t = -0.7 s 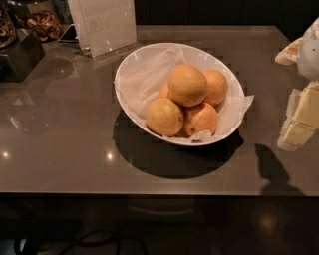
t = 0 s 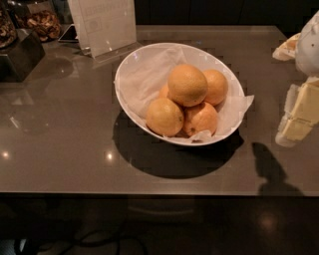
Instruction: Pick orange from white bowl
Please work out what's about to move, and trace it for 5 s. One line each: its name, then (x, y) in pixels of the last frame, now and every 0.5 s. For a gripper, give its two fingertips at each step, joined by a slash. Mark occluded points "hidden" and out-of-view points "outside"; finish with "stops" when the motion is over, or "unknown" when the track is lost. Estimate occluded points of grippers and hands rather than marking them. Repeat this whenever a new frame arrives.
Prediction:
robot gripper: (274, 55)/(283, 142) (248, 51)/(263, 128) (221, 47)/(244, 114) (205, 44)/(231, 105) (198, 49)/(221, 106) (189, 56)/(210, 108) (183, 61)/(203, 106) (177, 65)/(196, 104) (176, 68)/(192, 103) (178, 70)/(191, 102) (178, 70)/(191, 103)

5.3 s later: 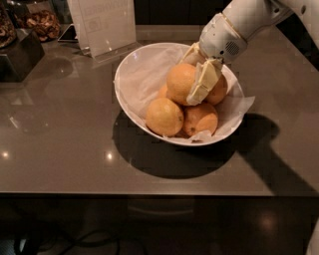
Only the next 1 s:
large orange: (186, 84) (196, 84) (218, 90)
robot gripper: (177, 70)/(191, 103) (186, 67)/(199, 105) (207, 73)/(219, 116)

